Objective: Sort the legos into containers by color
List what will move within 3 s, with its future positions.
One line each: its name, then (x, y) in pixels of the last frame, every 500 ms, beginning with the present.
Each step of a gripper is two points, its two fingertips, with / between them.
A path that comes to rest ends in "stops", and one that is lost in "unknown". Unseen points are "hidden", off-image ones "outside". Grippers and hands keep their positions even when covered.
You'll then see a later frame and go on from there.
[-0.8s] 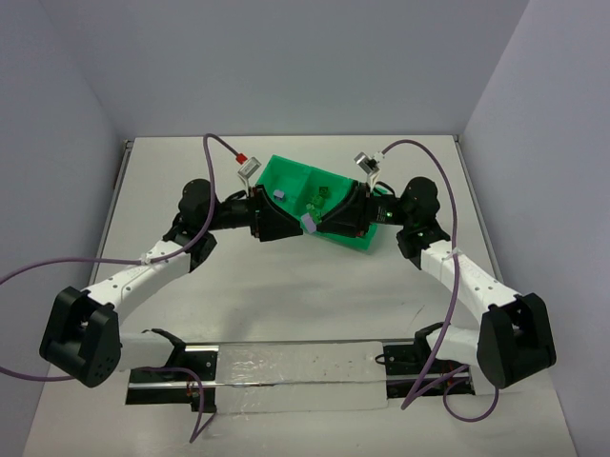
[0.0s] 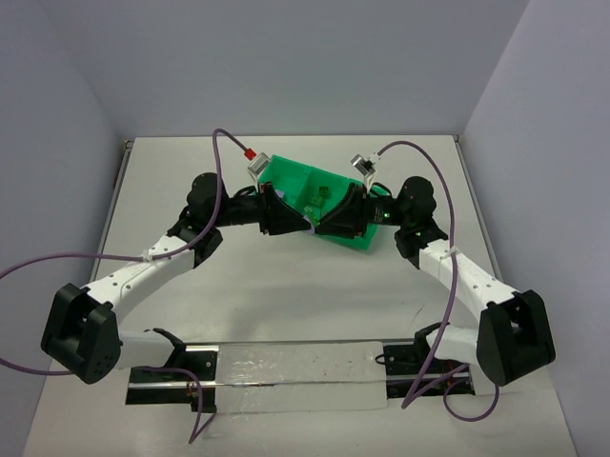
light purple lego brick: (309, 225) (295, 206) (281, 193) (280, 187) (292, 183) stops
green lego brick: (315, 220) (333, 200) (355, 199) (355, 200) (329, 187) (311, 212) (312, 210)
robot's left gripper: (309, 221)/(310, 224) (289, 212)/(294, 212) (275, 188)/(283, 184) (264, 188)/(284, 179) (261, 180)/(285, 173) (236, 192)/(260, 182) (224, 194)/(248, 187)
robot's right gripper: (315, 228)/(315, 224) (328, 206)/(331, 204) (355, 207)/(363, 206) (349, 213)/(358, 213) (324, 192)/(333, 192) (315, 188)/(336, 188) (377, 179)/(408, 189)

